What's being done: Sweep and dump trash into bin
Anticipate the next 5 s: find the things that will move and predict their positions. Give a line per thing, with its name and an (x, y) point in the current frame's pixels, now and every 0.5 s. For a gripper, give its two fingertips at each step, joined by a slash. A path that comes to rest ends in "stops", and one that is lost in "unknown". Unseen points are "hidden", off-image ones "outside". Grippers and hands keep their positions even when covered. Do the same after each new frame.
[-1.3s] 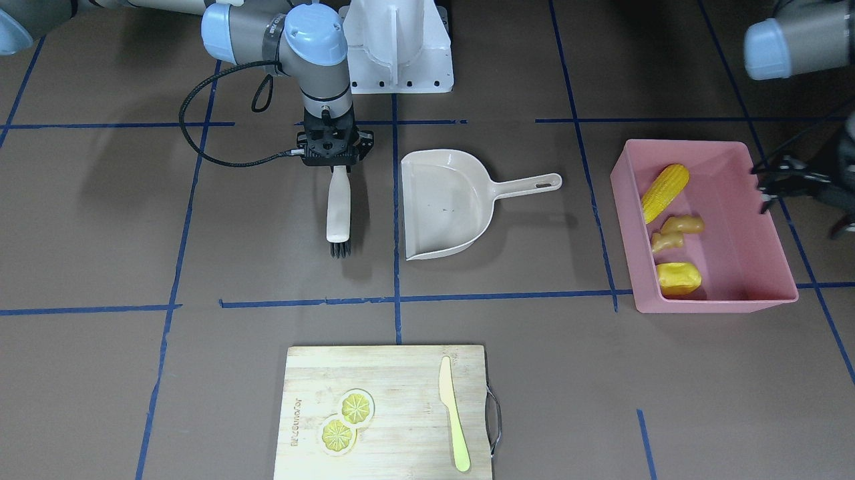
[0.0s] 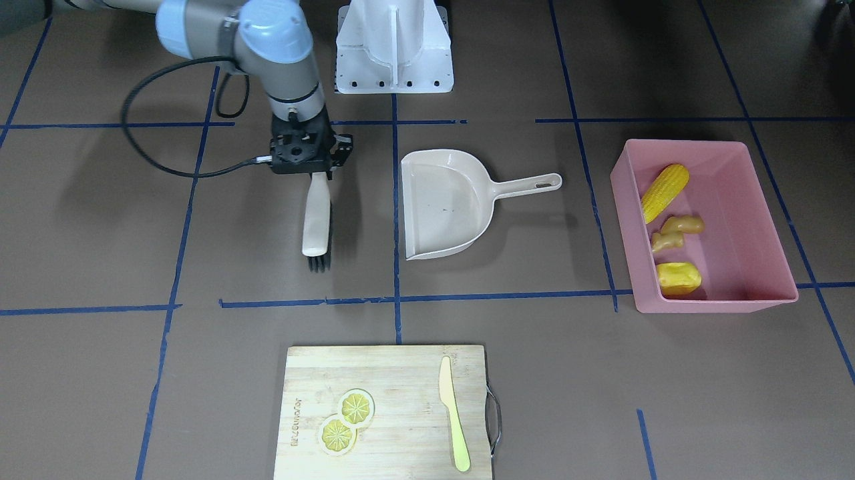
white brush with black bristles: (318, 212) (188, 215) (101, 217) hidden hidden (16, 208) (20, 207) stops
robot's right gripper: (322, 180)/(309, 181) (216, 187)/(201, 189) (48, 181)/(30, 184) outside outside (17, 183)/(2, 183) (18, 184)/outside outside outside outside outside

